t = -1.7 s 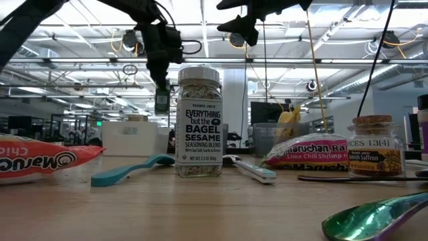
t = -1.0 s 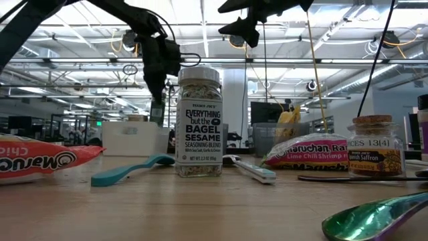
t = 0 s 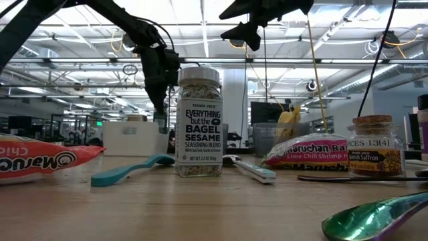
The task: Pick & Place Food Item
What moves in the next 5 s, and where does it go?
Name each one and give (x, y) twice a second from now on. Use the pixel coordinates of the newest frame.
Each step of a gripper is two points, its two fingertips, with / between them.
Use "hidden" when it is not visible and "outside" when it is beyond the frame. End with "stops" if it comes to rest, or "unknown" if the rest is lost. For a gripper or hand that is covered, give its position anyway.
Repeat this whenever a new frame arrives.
robot's left gripper: (164, 115)/(163, 113) (164, 115)/(164, 112) (164, 115)/(164, 113) (160, 125)/(161, 122) (162, 125)/(163, 123) (160, 126)/(162, 124) (160, 126)/(163, 124) (163, 121)/(165, 120) (182, 81)/(186, 72) (179, 14)/(179, 0) outside
robot's right gripper: (221, 18)/(222, 35) (220, 18)/(222, 35) (220, 17)/(222, 35) (220, 17)/(222, 35) (221, 18)/(222, 35) (221, 19)/(222, 36) (221, 19)/(222, 36) (221, 19)/(222, 36) (221, 19)/(222, 36) (219, 15)/(220, 33) (210, 5)/(211, 26)

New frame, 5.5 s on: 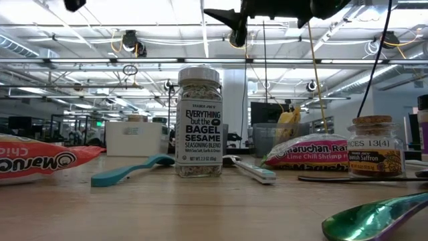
teal plastic spoon: (136, 168) (136, 168) (136, 168) (136, 168) (136, 168) (136, 168) (135, 168) (136, 167) (136, 165) (144, 137) (159, 94)
robot's left gripper: outside (145, 13)/outside (156, 43)/(154, 9) (134, 92)/(147, 58) (130, 141)/(153, 114) (141, 167)/(165, 141) (148, 167)/(167, 145) (151, 166)/(157, 160) (155, 163)/(157, 160) (164, 140)/(165, 138) (176, 57)/(177, 56)
robot's right gripper: outside/(205, 9) outside/(203, 3) outside/(203, 2) outside outside outside outside outside outside outside outside

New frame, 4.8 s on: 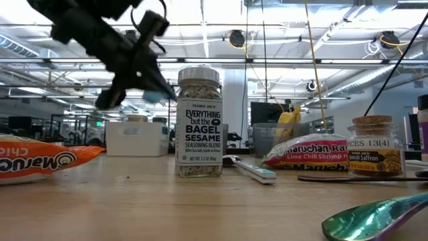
robot's left gripper: (171, 94)/(172, 92) (179, 21)/(179, 19) outside outside outside outside outside outside outside outside outside

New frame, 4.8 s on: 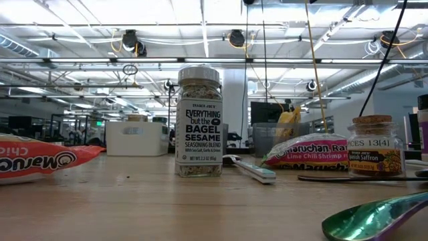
teal plastic spoon: hidden hidden hidden hidden hidden hidden (268, 11) (264, 9) (267, 3) stops
robot's left gripper: outside outside outside outside outside outside outside outside (243, 3)/outside outside outside
robot's right gripper: outside outside outside outside outside (262, 11)/(262, 11) (278, 26)/(278, 26) (278, 22)/(278, 22) (277, 15)/(277, 15) (274, 11)/(274, 11) (274, 10)/(274, 10)

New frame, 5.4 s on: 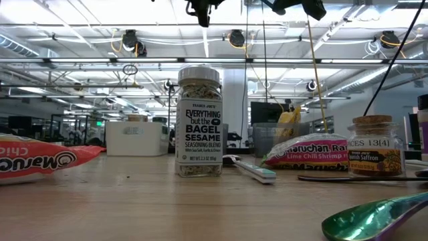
teal plastic spoon: (265, 1) hidden hidden hidden (257, 11) (245, 24) (230, 13) (231, 15) (237, 21) (242, 14) (246, 11)
robot's left gripper: outside outside outside outside (238, 14)/(239, 12) (219, 32)/(220, 30) (202, 21)/(202, 19) (183, 18)/(183, 17) (203, 21)/(204, 20) (209, 16)/(210, 14) (214, 13)/(215, 12)
robot's right gripper: (274, 10)/(274, 10) (274, 10)/(273, 10) (269, 1)/outside outside outside outside outside outside outside/(233, 9) outside/(227, 13) (224, 0)/(224, 15)

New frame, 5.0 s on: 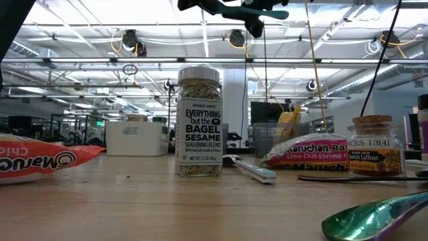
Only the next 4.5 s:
teal plastic spoon: (246, 11) (246, 11) (246, 12) (245, 14) (267, 5) hidden hidden hidden hidden hidden
robot's left gripper: (214, 13)/(215, 12) (214, 14)/(215, 12) (214, 14)/(215, 13) (215, 14)/(218, 3) outside outside outside outside outside outside
robot's right gripper: (224, 0)/(224, 15) (225, 5)/(225, 13) (225, 10)/(225, 11) (226, 7)/(226, 8) outside outside outside outside outside outside

